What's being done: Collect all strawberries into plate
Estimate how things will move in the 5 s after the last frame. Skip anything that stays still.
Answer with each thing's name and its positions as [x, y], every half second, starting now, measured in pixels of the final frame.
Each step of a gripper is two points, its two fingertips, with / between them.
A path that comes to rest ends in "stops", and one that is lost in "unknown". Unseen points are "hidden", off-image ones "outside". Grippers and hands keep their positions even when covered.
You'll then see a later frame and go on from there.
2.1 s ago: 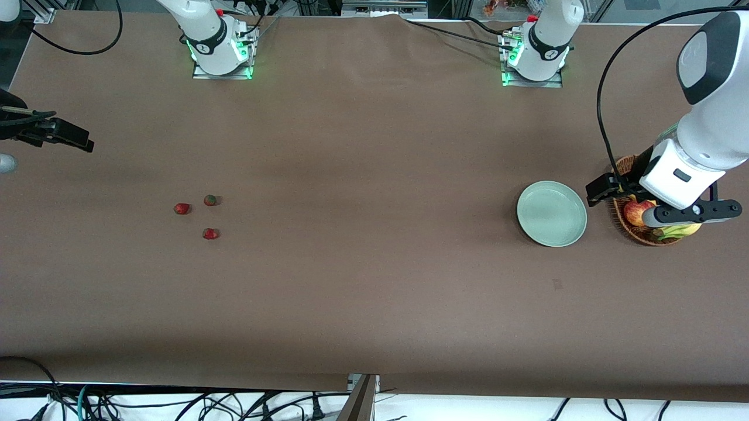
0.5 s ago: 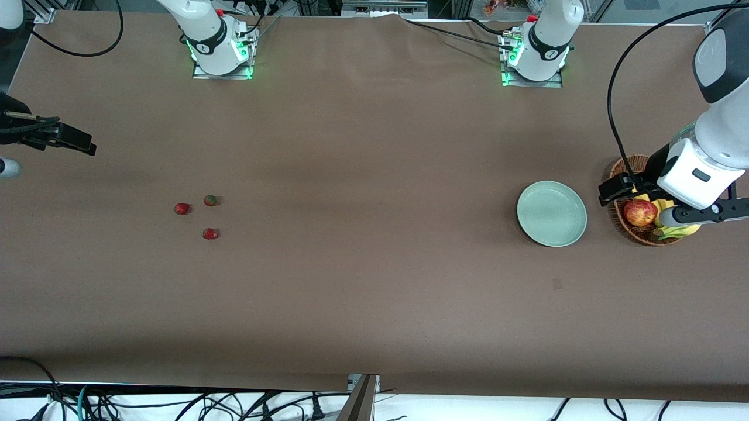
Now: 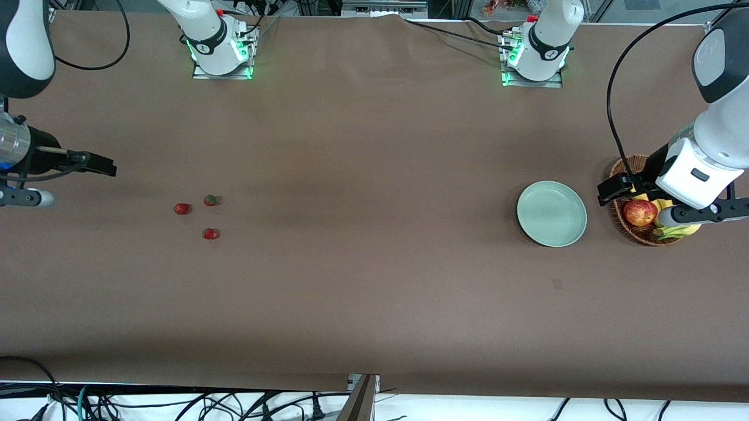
red strawberry: [211, 200] [211, 200] [211, 200] [211, 200] [211, 200] [211, 200] hidden hidden hidden [372, 222] [416, 211]
robot's right gripper: [71, 169]/[113, 173] [112, 205]/[151, 207] [162, 221]/[195, 220] [184, 208]/[214, 207] [192, 201]/[221, 201] [195, 201]/[222, 201] [205, 203]/[219, 203] [210, 211]/[222, 211] [276, 223]/[289, 225] [359, 225]/[371, 229] [409, 215]/[421, 217]

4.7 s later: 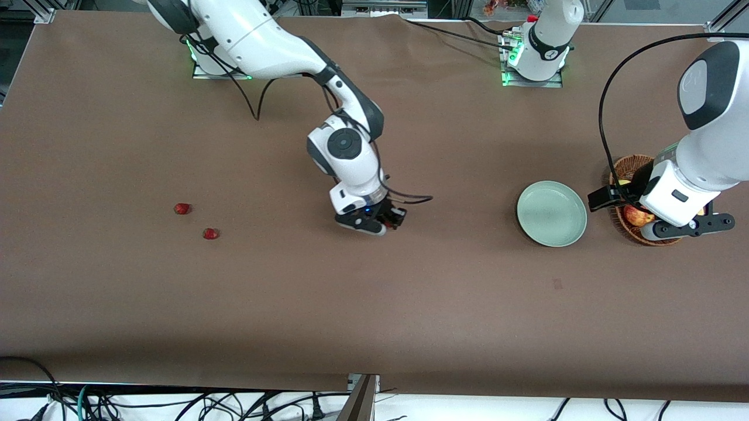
red strawberry: [396, 221] [429, 205] [442, 201] [448, 200] [448, 202] [448, 202] hidden hidden [481, 226] [517, 218] [535, 207]
robot's left gripper: [591, 207]/[633, 201] [585, 207]/[627, 202] [563, 209]/[602, 206] [506, 218]/[540, 216] [448, 230]/[476, 220] [441, 216]/[467, 204] [440, 208]/[456, 201] [444, 207]/[452, 202] [472, 220]/[481, 215] [538, 226]/[547, 221] [528, 206]/[537, 203]
robot's right gripper: [385, 225]/[396, 228] [416, 211]/[427, 213] [403, 217]/[431, 222] [324, 248]/[356, 254] [256, 260]/[290, 262] [204, 261]/[239, 261] [193, 253]/[227, 252] [197, 239]/[229, 239] [198, 235]/[229, 234] [201, 233]/[213, 232] [227, 239]/[239, 240]

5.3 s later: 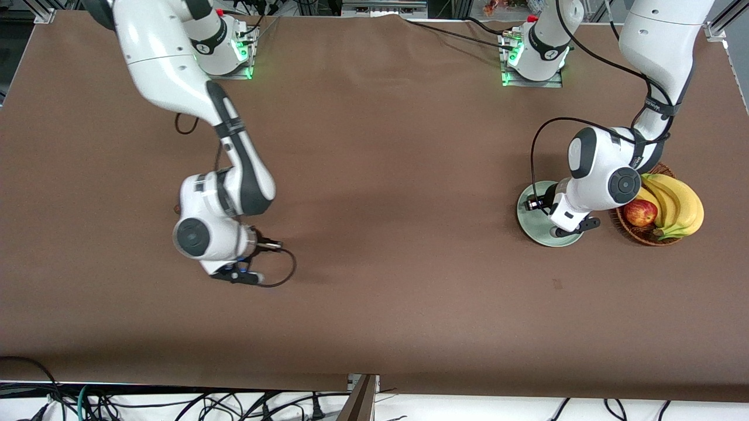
red strawberry: hidden hidden [415, 216] [430, 208] stops
robot's left gripper: [526, 205]/[538, 202] [535, 213]/[564, 205] [540, 221]/[569, 212] [530, 227]/[559, 215] [527, 227]/[555, 215] [514, 233]/[542, 219] [513, 236]/[540, 221] [513, 238]/[541, 222] [512, 239]/[539, 223] [519, 244]/[546, 227] [522, 245]/[548, 228]
robot's right gripper: [261, 244]/[272, 246] [348, 238]/[359, 243] [410, 215]/[421, 219] [414, 209]/[434, 214] [357, 232]/[389, 239] [266, 246]/[299, 250] [180, 244]/[213, 243] [169, 228]/[201, 227] [163, 214]/[193, 212] [169, 206]/[197, 204] [172, 206]/[195, 204]

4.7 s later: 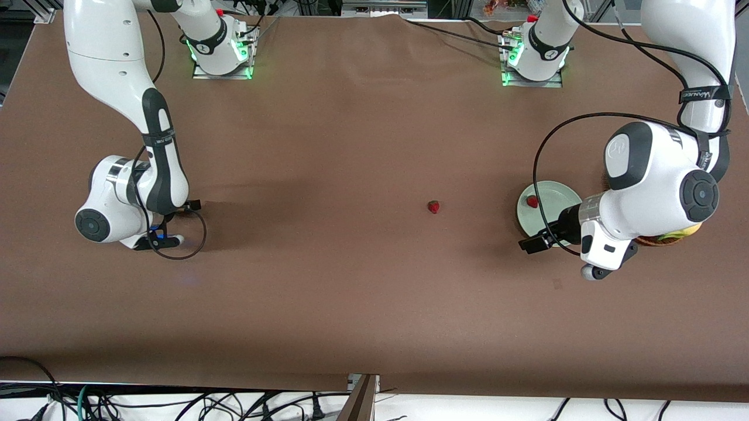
red strawberry: [433, 207] [433, 207] [433, 207] [433, 207] [433, 207] hidden hidden hidden hidden hidden [547, 218]
red strawberry: hidden hidden hidden [212, 237] [233, 240] [264, 245] [278, 247] [305, 247] [366, 238] [415, 224] [433, 225]
robot's left gripper: [521, 245]/[548, 227] [524, 246]/[550, 228] [525, 245]/[552, 228] [516, 240]/[543, 223] [451, 222]/[480, 209] [419, 206]/[441, 199] [431, 207]/[440, 204] [483, 208]/[493, 205] [560, 216]/[570, 214] [542, 217]/[554, 216] [548, 224]/[580, 221]
robot's right gripper: [170, 206]/[196, 203] [174, 207]/[193, 205] [178, 210]/[188, 209] [187, 231]/[198, 230] [234, 236]/[244, 238] [265, 241]/[275, 243] [276, 241]/[286, 244] [300, 243]/[309, 247] [369, 238]/[378, 242] [422, 217]/[432, 220] [420, 215]/[439, 220]

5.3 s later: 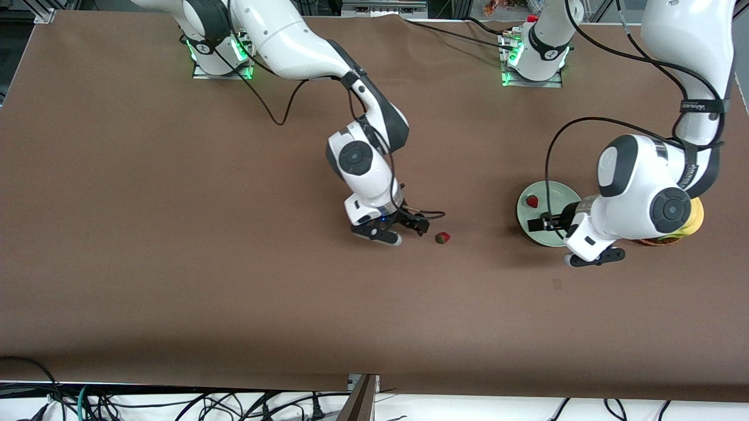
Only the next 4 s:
red strawberry: [442, 237] [445, 241] [445, 241] hidden hidden hidden hidden [531, 225] [531, 225]
robot's left gripper: [531, 226]/[563, 221] [457, 233]/[487, 229] [440, 242]/[467, 237] [442, 246]/[461, 243] [447, 250]/[457, 248] [510, 243]/[522, 241] [549, 228]/[560, 227] [547, 208]/[578, 207] [578, 212]/[616, 208]
robot's right gripper: [391, 226]/[420, 233] [296, 238]/[329, 242] [170, 232]/[208, 228] [81, 204]/[127, 199] [36, 157]/[85, 153] [30, 136]/[81, 132] [28, 135]/[79, 133] [39, 137]/[88, 135] [42, 137]/[91, 135]

